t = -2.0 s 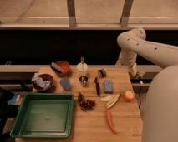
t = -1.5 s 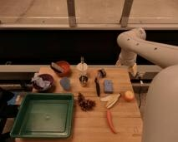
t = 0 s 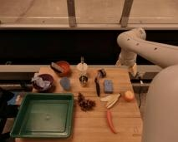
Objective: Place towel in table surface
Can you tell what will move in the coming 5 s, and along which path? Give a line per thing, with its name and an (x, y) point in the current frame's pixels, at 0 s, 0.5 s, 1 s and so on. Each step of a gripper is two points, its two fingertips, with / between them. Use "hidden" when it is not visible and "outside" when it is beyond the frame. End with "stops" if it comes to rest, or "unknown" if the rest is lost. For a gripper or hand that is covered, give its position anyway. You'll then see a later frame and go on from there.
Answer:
robot's right gripper: (119, 67)/(137, 75) (117, 66)/(136, 73) (99, 61)/(118, 66) (78, 62)/(97, 62) (76, 62)/(96, 62) (71, 63)/(91, 62) (48, 66)/(68, 62) (29, 72)/(50, 65) (30, 73)/(51, 65) (34, 79)/(54, 73) (34, 82)/(52, 77)

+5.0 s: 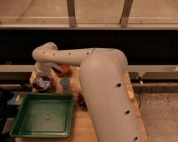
light blue-grey towel: (41, 81) (41, 81) (41, 81) (41, 81) (41, 81) (41, 81) (41, 81) (42, 80) (45, 77) (53, 74) (68, 75)
robot's right gripper: (34, 82)/(52, 77) (33, 80)/(51, 75) (33, 80)/(51, 75) (33, 77)/(50, 71) (32, 78)/(48, 72) (37, 82)/(52, 78) (41, 84)/(49, 81) (44, 82)/(45, 81) (43, 74)/(44, 74) (51, 68)/(52, 68) (67, 69)/(68, 69)

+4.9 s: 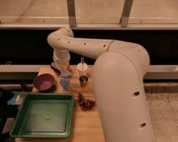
light blue-grey towel: (65, 74) (81, 79) (85, 83) (92, 89) (100, 96) (107, 107) (100, 117) (95, 127) (94, 128) (94, 128) (93, 128)
robot's right gripper: (64, 69)/(65, 68) (80, 72)/(81, 72) (85, 77)/(86, 77) (85, 77)/(86, 77) (95, 84)/(96, 84) (106, 98)/(108, 99) (100, 108)/(102, 108) (95, 118)/(97, 118) (89, 120)/(98, 120) stops

